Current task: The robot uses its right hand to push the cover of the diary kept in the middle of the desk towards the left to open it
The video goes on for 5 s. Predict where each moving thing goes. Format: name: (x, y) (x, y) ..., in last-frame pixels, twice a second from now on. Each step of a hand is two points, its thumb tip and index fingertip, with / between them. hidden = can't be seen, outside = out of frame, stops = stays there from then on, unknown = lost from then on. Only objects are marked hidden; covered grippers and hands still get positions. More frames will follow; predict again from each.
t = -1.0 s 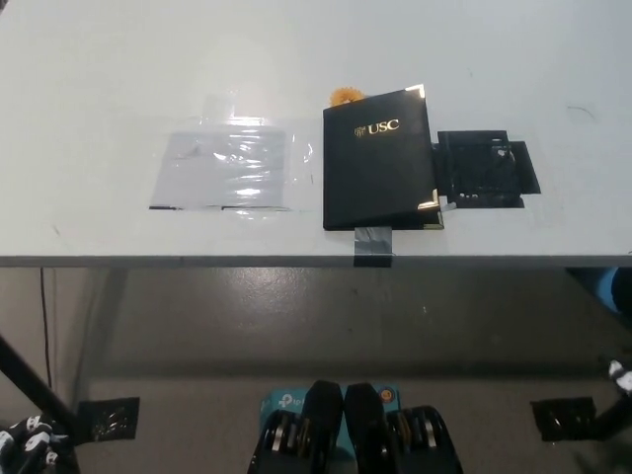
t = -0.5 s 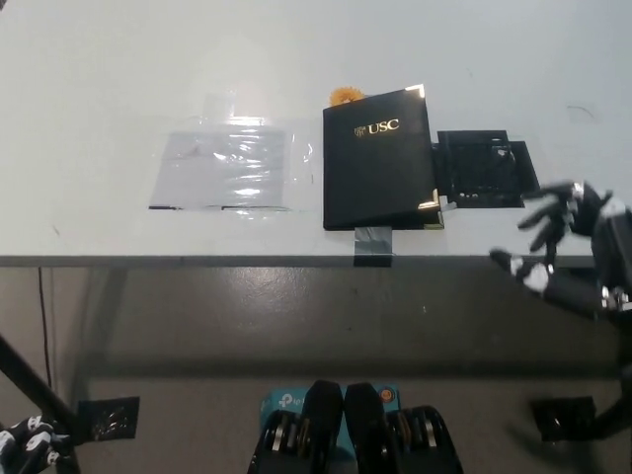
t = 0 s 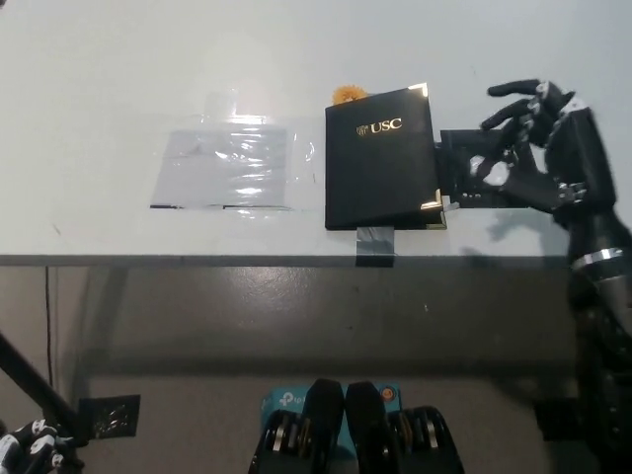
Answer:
black USC diary: (380, 161) (380, 161) (380, 161) (379, 161) (372, 162) (371, 162) (365, 161) (355, 159) (353, 157) (368, 157) (354, 161)
left robot hand: (61, 438)/(83, 443) (61, 438)/(85, 443) (72, 441)/(100, 445) (74, 443)/(102, 446) (73, 440)/(102, 443) (75, 436)/(105, 442) (76, 435)/(104, 442) (77, 435)/(101, 443) (81, 434)/(104, 446) (92, 429)/(110, 445) (105, 423)/(124, 433)
right robot hand: (459, 161)/(488, 92) (433, 163)/(497, 118) (437, 176)/(496, 145) (445, 192)/(496, 162) (428, 184)/(481, 164) (410, 167)/(469, 152) (392, 159)/(453, 146) (353, 157)/(419, 142) (322, 163)/(394, 147) (270, 186)/(346, 164) (266, 199)/(326, 152)

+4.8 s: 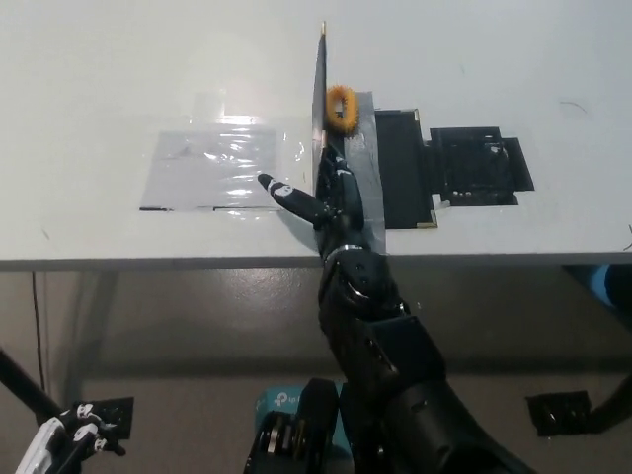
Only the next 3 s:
black USC diary: (370, 161) (331, 160) (310, 169) (320, 164) (327, 162) stops
left robot hand: (103, 426)/(118, 437) (109, 419)/(133, 426) (114, 407)/(137, 415) (119, 399)/(141, 412) (118, 417)/(139, 427) (120, 421)/(141, 430) (103, 419)/(122, 430)
right robot hand: (260, 177)/(331, 147) (276, 232)/(318, 159) (267, 289)/(258, 197) (231, 320)/(194, 225) (241, 316)/(217, 213) (308, 270)/(323, 164) (571, 298)/(604, 269)

